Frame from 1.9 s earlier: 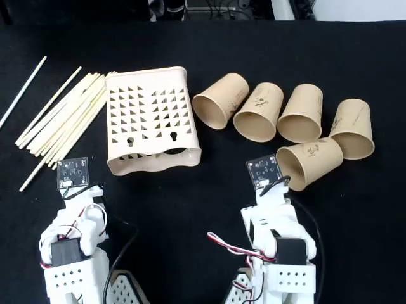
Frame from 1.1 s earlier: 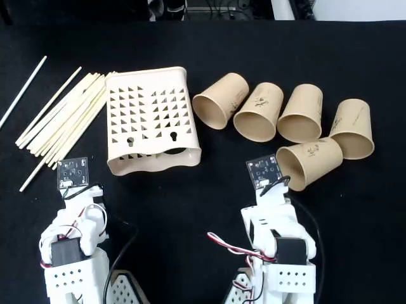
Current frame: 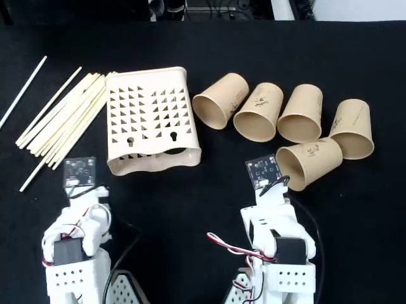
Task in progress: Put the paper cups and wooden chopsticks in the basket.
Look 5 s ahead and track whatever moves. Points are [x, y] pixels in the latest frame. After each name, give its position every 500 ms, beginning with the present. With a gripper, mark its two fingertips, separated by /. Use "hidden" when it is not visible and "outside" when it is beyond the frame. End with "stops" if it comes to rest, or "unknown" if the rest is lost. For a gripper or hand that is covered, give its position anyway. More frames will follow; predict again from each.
beige plastic basket: [152, 120] [152, 120] [152, 120] [152, 120] [152, 120] [152, 120] [156, 122] [160, 137] [162, 158] [163, 166] [163, 166]
left gripper: [90, 205]/[95, 205] [56, 203]/[62, 201] [69, 194]/[91, 189] [81, 185]/[121, 177] [82, 168]/[130, 160] [98, 162]/[135, 163] [110, 158]/[125, 159] [100, 148]/[115, 147] [90, 144]/[127, 145] [67, 144]/[121, 137] [55, 149]/[113, 140]
right gripper: [269, 203]/[274, 201] [266, 196]/[271, 194] [255, 201]/[260, 198] [244, 205]/[248, 202] [241, 207]/[245, 203] [240, 206]/[244, 202] [240, 206]/[244, 202] [241, 206]/[245, 202] [244, 205]/[248, 202] [260, 196]/[272, 178] [291, 169]/[317, 143]

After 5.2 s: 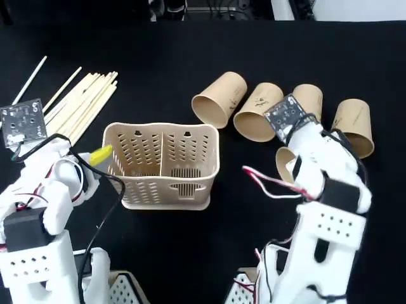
brown paper cup: [308, 163] [308, 163] [308, 163] [310, 163] [312, 165] [295, 163] [258, 139] [211, 127] [188, 141] [195, 138] [198, 134]
left gripper: [56, 152]/[112, 146] [53, 150]/[106, 139] [49, 143]/[102, 130] [41, 128]/[99, 116] [40, 141]/[99, 129] [45, 156]/[105, 148] [44, 166]/[99, 154] [39, 163]/[88, 142] stops
right gripper: [304, 155]/[336, 130] [298, 159]/[326, 137] [293, 163]/[318, 142] [296, 163]/[317, 144] [312, 158]/[320, 153] [309, 154]/[315, 150] [274, 122]/[283, 117] [225, 105]/[234, 99] [197, 122]/[205, 117] [203, 120]/[211, 115] [207, 115]/[219, 108]

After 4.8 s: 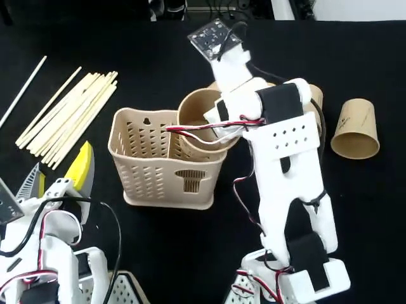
beige plastic basket: [169, 158] [167, 163] [166, 167] stops
brown paper cup: [206, 127] [187, 143] [192, 154] stops
brown paper cup: [357, 129] [357, 129] [357, 129] [357, 129] [357, 129] [354, 131] [352, 133] [349, 136] [301, 148] [253, 151] [222, 154]
left gripper: [39, 163]/[87, 141] [39, 163]/[87, 141] [39, 163]/[87, 141] [39, 163]/[87, 141] [44, 161]/[93, 142] stops
right gripper: [218, 108]/[226, 103] [192, 125]/[209, 116] [221, 119]/[247, 101] [291, 129]/[323, 103] [346, 136]/[380, 103] [358, 135]/[386, 109] [361, 132]/[379, 116] [364, 129]/[373, 123] [318, 134]/[326, 129] [272, 141]/[279, 136] [241, 145]/[249, 139]

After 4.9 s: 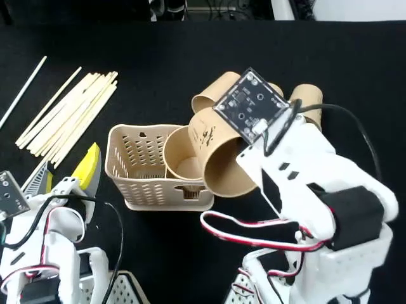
brown paper cup: [223, 153] [220, 158] [210, 158] [200, 158] [194, 153] [188, 150] [189, 155] [193, 154] stops
right gripper: [242, 144]/[250, 138] [238, 149]/[246, 143] [227, 147]/[234, 141] [216, 145]/[223, 139] [200, 136]/[210, 129] [188, 130]/[204, 120] [191, 135]/[224, 117] [242, 126]/[279, 103] [290, 131]/[323, 103] [301, 134]/[329, 107] [308, 123]/[319, 117]

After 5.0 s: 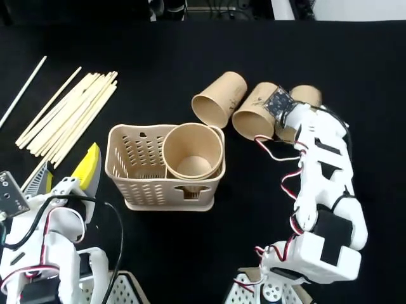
brown paper cup: [299, 116] [308, 124] [290, 128] [260, 137] [221, 150] [197, 157] [196, 155] [194, 153] stops
brown paper cup: [258, 112] [256, 111] [256, 111] [256, 111] [256, 111] [256, 111] [256, 111] [256, 111] [256, 111] [257, 113] [261, 124]
brown paper cup: [219, 100] [219, 100] [219, 100] [219, 100] [219, 100] [219, 100] [219, 100] [219, 100] [219, 100] [214, 98] [208, 96]
right gripper: [308, 123]/[319, 117] [312, 128]/[320, 123] [304, 119]/[312, 113] [277, 120]/[285, 115] [237, 129]/[245, 123] [220, 133]/[231, 124] [236, 130]/[254, 113] [252, 127]/[278, 103] [261, 123]/[287, 99] [261, 118]/[276, 106] [267, 124]/[276, 118]

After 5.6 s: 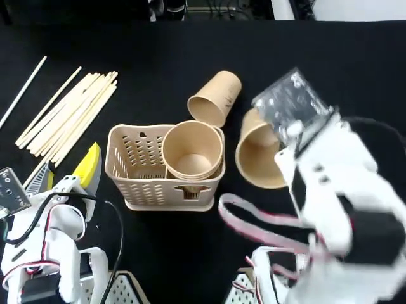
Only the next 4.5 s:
beige plastic basket: [166, 167] [166, 167] [166, 167] [166, 167] [166, 167] [166, 167] [166, 167] [144, 170] stops
brown paper cup: [193, 156] [193, 156] [193, 156] [193, 156] [193, 156] [193, 156] [193, 156] [169, 158] stops
brown paper cup: [193, 154] [193, 154] [193, 154] [193, 154] [193, 154] [193, 154] [193, 154] [168, 156] stops
brown paper cup: [193, 152] [193, 152] [193, 152] [193, 152] [193, 152] [193, 152] [193, 152] [168, 154] stops
brown paper cup: [266, 148] [236, 158] [205, 169] [198, 154] [196, 147] [192, 150] [192, 150] [167, 152] stops
right gripper: [280, 143]/[289, 136] [250, 153]/[259, 146] [220, 163]/[229, 156] [218, 151]/[234, 139] [229, 139]/[254, 122] [246, 130]/[277, 108] [231, 143]/[259, 123] [207, 143]/[236, 120] [212, 126]/[239, 103] [211, 117]/[238, 98]

